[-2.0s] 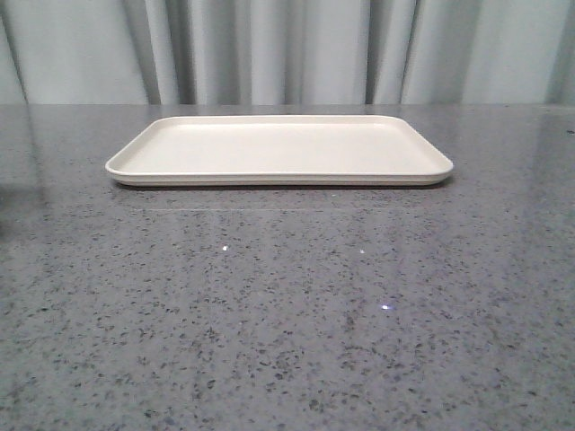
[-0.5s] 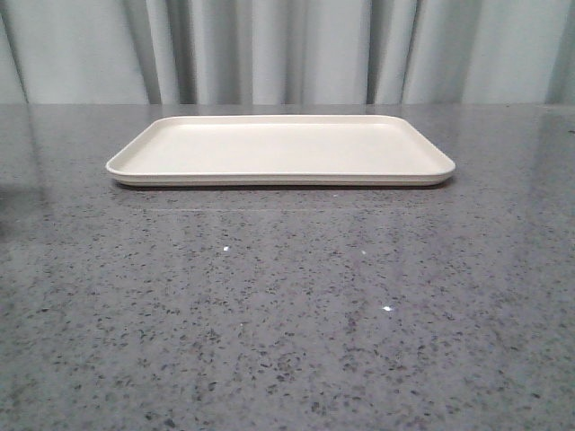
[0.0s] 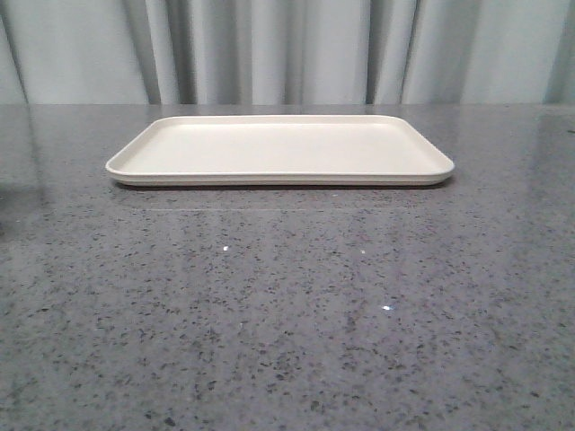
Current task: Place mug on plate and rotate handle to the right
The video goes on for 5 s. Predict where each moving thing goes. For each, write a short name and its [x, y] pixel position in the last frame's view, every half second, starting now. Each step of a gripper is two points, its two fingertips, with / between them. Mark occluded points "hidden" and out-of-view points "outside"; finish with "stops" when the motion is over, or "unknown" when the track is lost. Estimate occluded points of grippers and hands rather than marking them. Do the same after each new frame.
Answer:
white smiley mug with black handle: hidden hidden hidden hidden hidden hidden [4, 85] [118, 66] [232, 86] [261, 107] [273, 115]
robot's left gripper: outside outside outside outside outside outside outside [47, 41]/[52, 40] [205, 66]/[209, 65] [214, 86]/[222, 84] [196, 45]/[227, 38]

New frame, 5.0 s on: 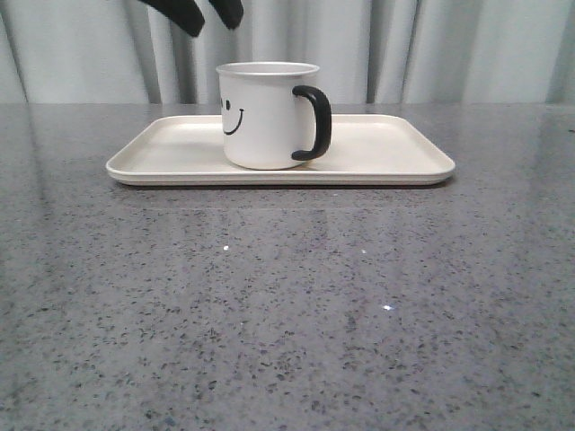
white smiley mug with black handle: [273, 115] [273, 115] [273, 115] [273, 115] [273, 115] [273, 115] [273, 110] [287, 94] [286, 113] [283, 118] [283, 118]
robot's left gripper: [196, 45]/[227, 38] outside outside outside outside outside outside outside outside outside outside
robot's right gripper: outside outside outside outside outside [293, 37]/[322, 40] [303, 37]/[309, 38] [301, 0]/outside [293, 28]/[297, 27] [281, 38]/[302, 30] outside

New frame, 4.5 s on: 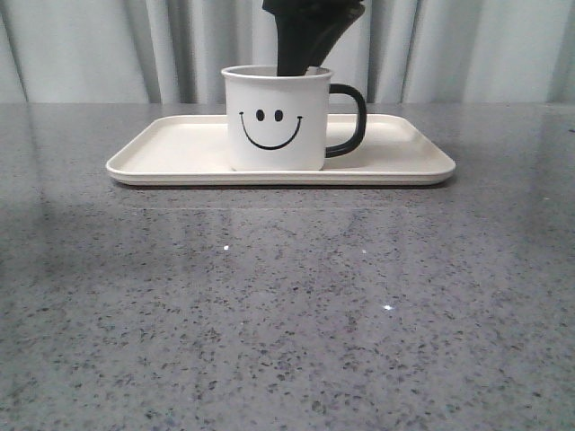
robot's right gripper: [281, 38]/[302, 30] outside outside outside outside outside stops

